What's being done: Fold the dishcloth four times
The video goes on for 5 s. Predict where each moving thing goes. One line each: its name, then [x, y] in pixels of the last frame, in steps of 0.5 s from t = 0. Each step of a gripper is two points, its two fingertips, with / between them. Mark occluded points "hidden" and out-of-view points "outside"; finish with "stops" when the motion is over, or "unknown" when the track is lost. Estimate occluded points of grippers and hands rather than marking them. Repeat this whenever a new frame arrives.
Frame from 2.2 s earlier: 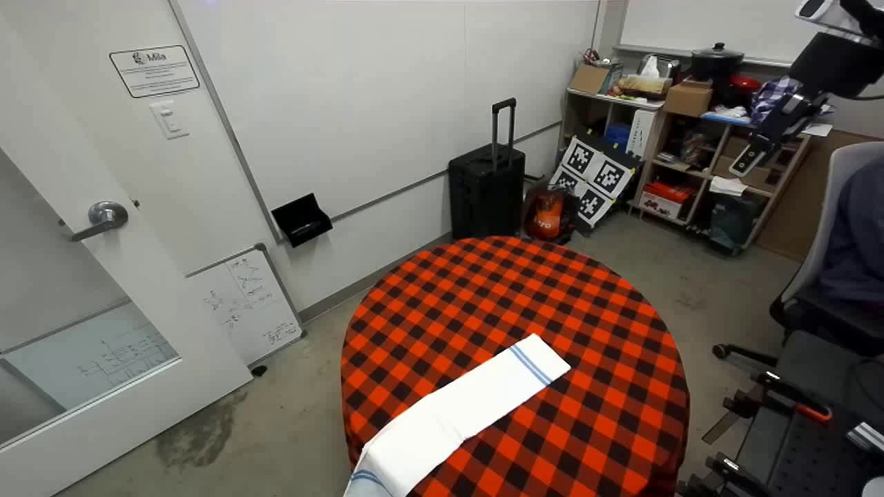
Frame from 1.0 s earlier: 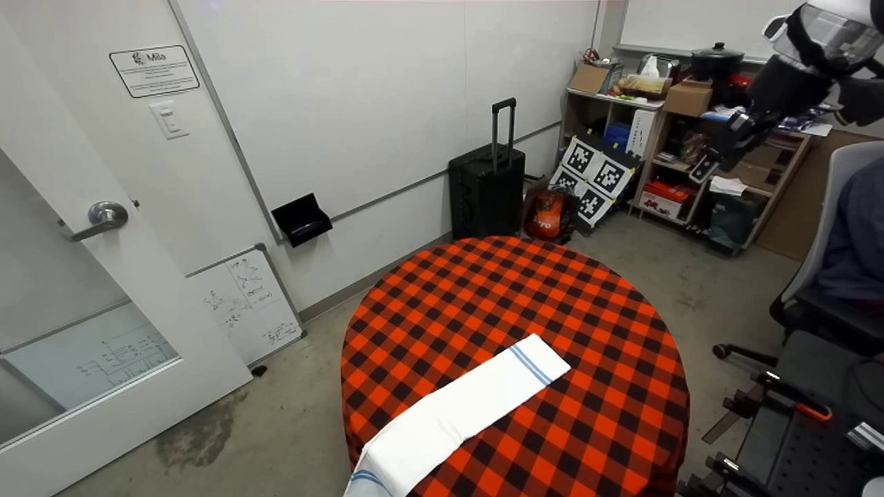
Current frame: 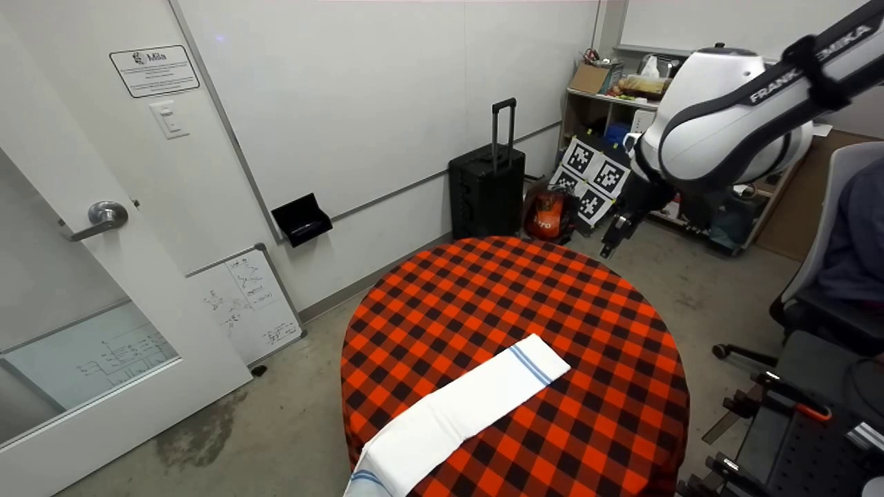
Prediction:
gripper: [624, 236]/[604, 256] [598, 257]/[577, 275] [581, 288]/[559, 303] [565, 304]/[543, 318] [554, 312]/[533, 325] [553, 322]/[533, 337] [553, 323]/[533, 338] [556, 323]/[535, 336] [559, 323]/[537, 337] [555, 325]/[532, 336] [556, 344]/[531, 354]

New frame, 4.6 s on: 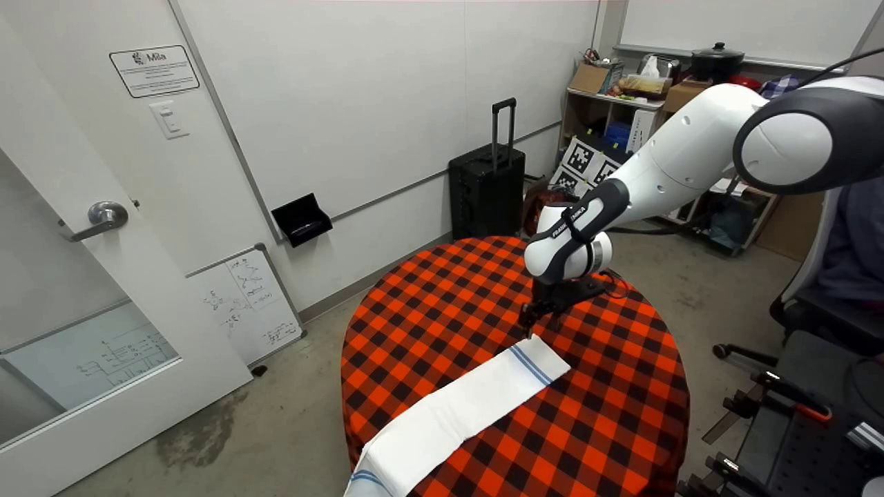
white dishcloth with blue stripes: [450, 416] [450, 416] [450, 416] [450, 416] [452, 412] [460, 402] [476, 387] [505, 364] [546, 332] [577, 307] [601, 289]
gripper: [554, 327]/[530, 338] [558, 349]/[533, 358] [555, 356]/[538, 363] [544, 360]/[540, 361] [545, 353]/[542, 354] [551, 326]/[547, 327] [557, 303]/[554, 304] [586, 274]/[582, 275] [623, 245]/[619, 246] [655, 209]/[650, 211] [654, 202]/[650, 205]

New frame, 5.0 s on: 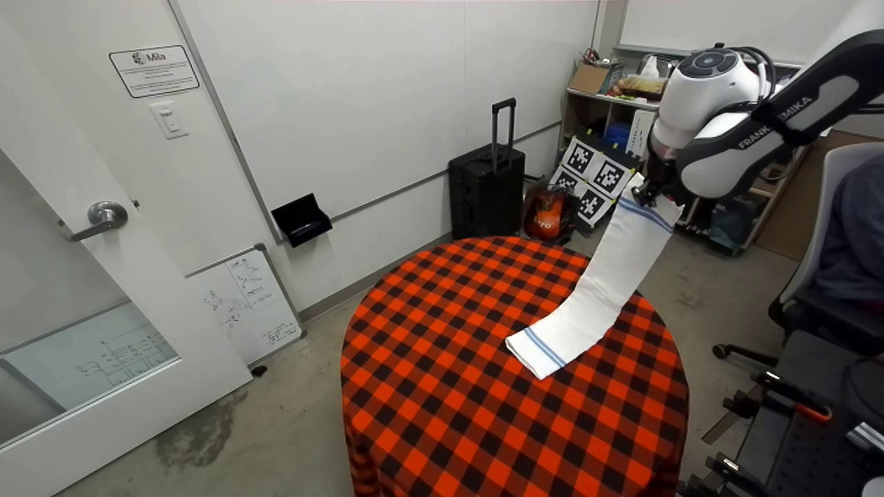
white dishcloth with blue stripes: [601, 289] [576, 305] [559, 317] [544, 323] [533, 327] [528, 332] [532, 334] [548, 329] [560, 325] [561, 328] [555, 335]
gripper: [654, 202]/[650, 205] [598, 239]/[594, 242] [560, 264]/[557, 267] [527, 276]/[523, 279] [503, 285]/[499, 288] [508, 305]/[505, 308] [534, 302]/[531, 305] [570, 285]/[567, 287] [595, 284]/[592, 287] [597, 285]/[594, 288] [581, 300]/[579, 303]

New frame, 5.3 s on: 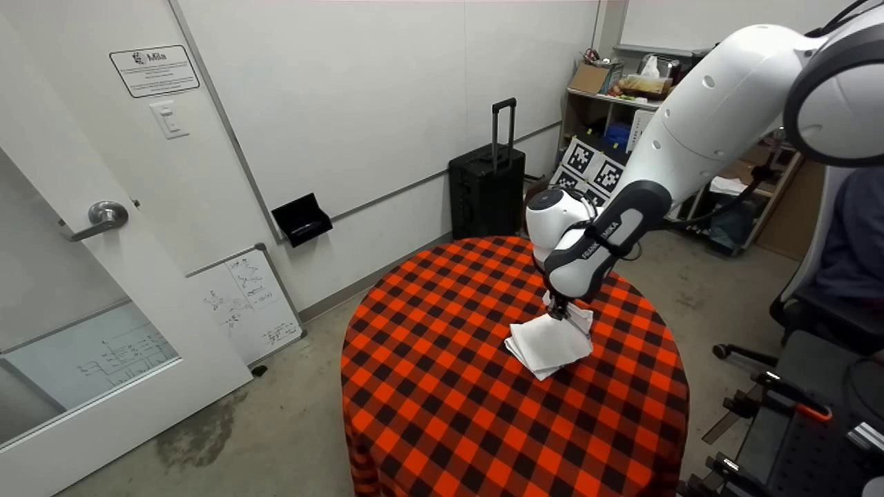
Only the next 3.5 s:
gripper: [569, 313]/[567, 316] [547, 334]/[545, 337] [541, 345]/[539, 348] [539, 337]/[529, 352] [538, 326]/[521, 348] [559, 320]/[540, 336] [585, 323]/[564, 336] [631, 322]/[611, 341]

